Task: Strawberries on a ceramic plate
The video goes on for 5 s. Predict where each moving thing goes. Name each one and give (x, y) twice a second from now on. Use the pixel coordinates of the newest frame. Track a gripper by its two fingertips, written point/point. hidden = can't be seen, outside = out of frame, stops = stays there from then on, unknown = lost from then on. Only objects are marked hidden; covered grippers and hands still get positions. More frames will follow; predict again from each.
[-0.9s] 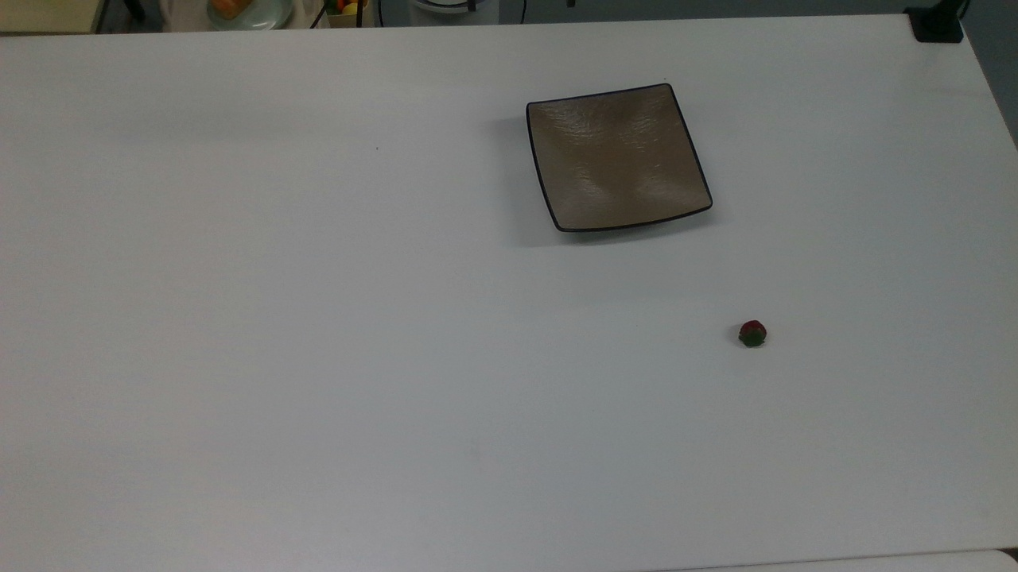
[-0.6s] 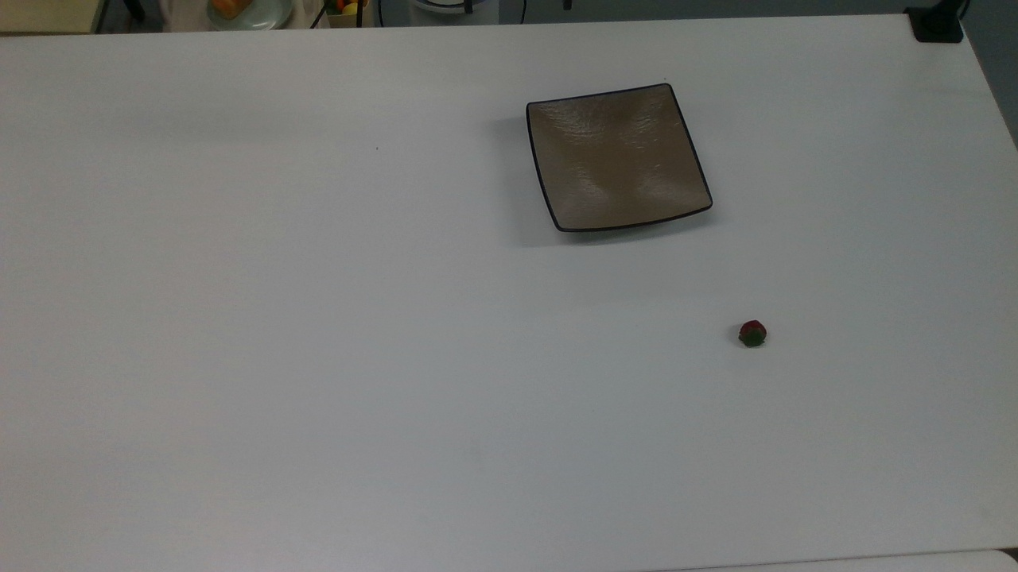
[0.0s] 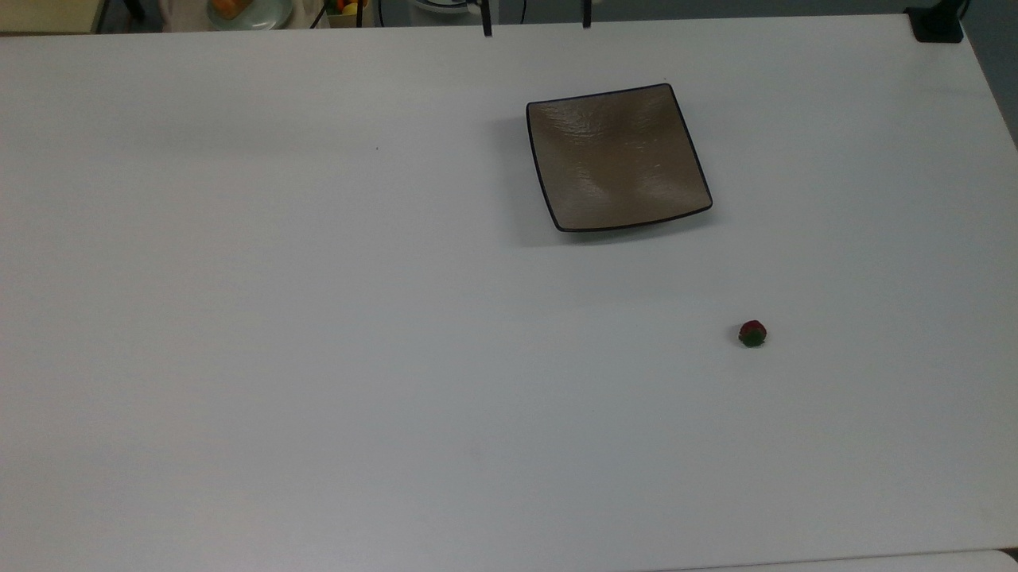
small red strawberry: (752, 334) (752, 334) (752, 334) (752, 334) (752, 334) (752, 334) (752, 334) (757, 334) (768, 329) (742, 297) (667, 199)
gripper: (491, 31)/(581, 24) (562, 127)/(648, 116) (641, 218)/(726, 212) (691, 278)/(772, 271) (708, 311)/(782, 299) (717, 336)/(787, 321) (726, 348)/(794, 332) (740, 351)/(779, 340) (759, 347)/(782, 341) (729, 320)/(757, 316) (653, 218)/(682, 218)

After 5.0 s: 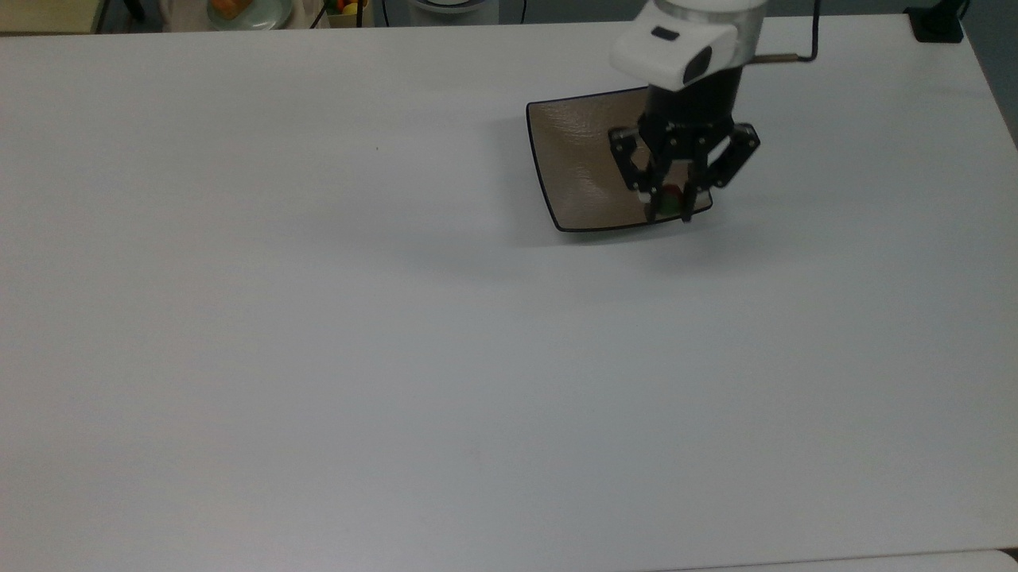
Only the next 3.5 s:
small red strawberry: (668, 200) (622, 133) (596, 96) (601, 123) (606, 150) stops
gripper: (654, 220)/(683, 219) (593, 132)/(622, 129) (583, 108)/(607, 103) (589, 138)/(611, 132) (598, 168)/(620, 164) (586, 167)/(650, 155) (573, 127)/(648, 118) (453, 32)/(540, 37)

